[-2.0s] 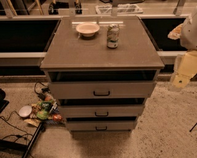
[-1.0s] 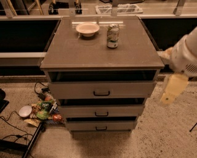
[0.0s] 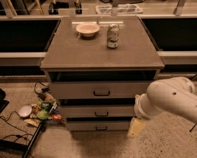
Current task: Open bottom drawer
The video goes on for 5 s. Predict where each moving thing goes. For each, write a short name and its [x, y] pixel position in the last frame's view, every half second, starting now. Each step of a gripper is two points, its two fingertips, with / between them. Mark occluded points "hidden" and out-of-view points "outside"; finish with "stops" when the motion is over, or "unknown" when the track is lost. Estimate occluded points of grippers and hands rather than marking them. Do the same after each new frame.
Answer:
white gripper with yellow fingers: [131, 137]/[136, 97] [130, 137]/[136, 98] [127, 140]/[133, 105] [127, 144]/[131, 111] [127, 148]/[128, 118] [126, 151]/[126, 122] [124, 152]/[124, 123] [122, 149]/[121, 121] [120, 146]/[119, 121] [119, 144]/[117, 121] [118, 143]/[115, 121]

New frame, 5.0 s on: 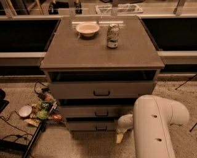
grey drawer with black handle: [101, 125] [101, 126] [101, 127] [101, 129] [101, 130] [101, 130] [101, 133] [101, 136] stops
white gripper with yellow fingers: [118, 143]/[115, 121] [117, 137]/[116, 121] [118, 135]/[117, 124] [119, 136]/[119, 127] [122, 142]/[121, 129] [124, 148]/[123, 131] [127, 148]/[125, 136] [127, 152]/[125, 140] [127, 152]/[125, 140] [127, 156]/[125, 142] [129, 157]/[126, 145]

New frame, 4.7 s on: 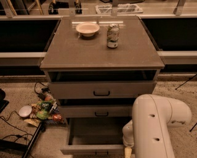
grey drawer with black handle: [101, 136] [101, 137] [101, 138] [101, 139] stops
white gripper with yellow fingers: [127, 157]/[125, 142] [129, 157]/[127, 147] [131, 157]/[128, 151] [132, 157]/[130, 155] [132, 157]/[128, 156] [134, 157]/[130, 157] outside outside outside outside outside

